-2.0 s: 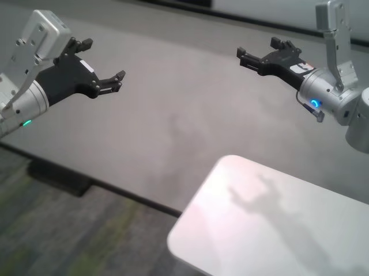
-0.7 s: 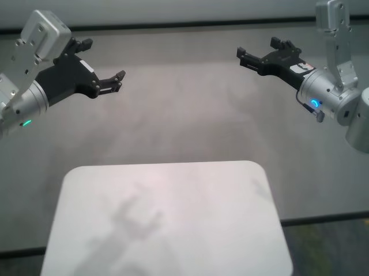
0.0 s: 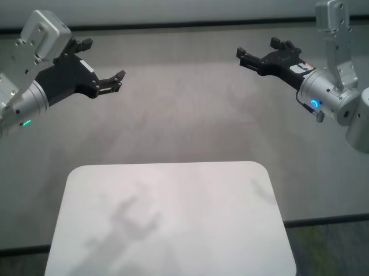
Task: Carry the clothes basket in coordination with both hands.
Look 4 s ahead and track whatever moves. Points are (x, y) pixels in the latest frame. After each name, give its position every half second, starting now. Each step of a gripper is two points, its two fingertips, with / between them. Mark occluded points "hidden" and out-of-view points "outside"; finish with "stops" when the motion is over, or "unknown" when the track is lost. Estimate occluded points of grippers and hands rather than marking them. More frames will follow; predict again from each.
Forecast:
robot's left gripper: (94, 33)/(125, 64) (94, 33)/(124, 64) (93, 33)/(124, 64) (89, 44)/(119, 72) (93, 83)/(122, 105) (105, 109)/(131, 129) (112, 112)/(137, 133) (111, 111)/(136, 131) (110, 110)/(136, 131)
robot's right gripper: (238, 51)/(268, 42) (238, 51)/(268, 42) (238, 51)/(268, 42) (230, 66)/(259, 57) (215, 105)/(242, 97) (215, 122)/(242, 115) stops

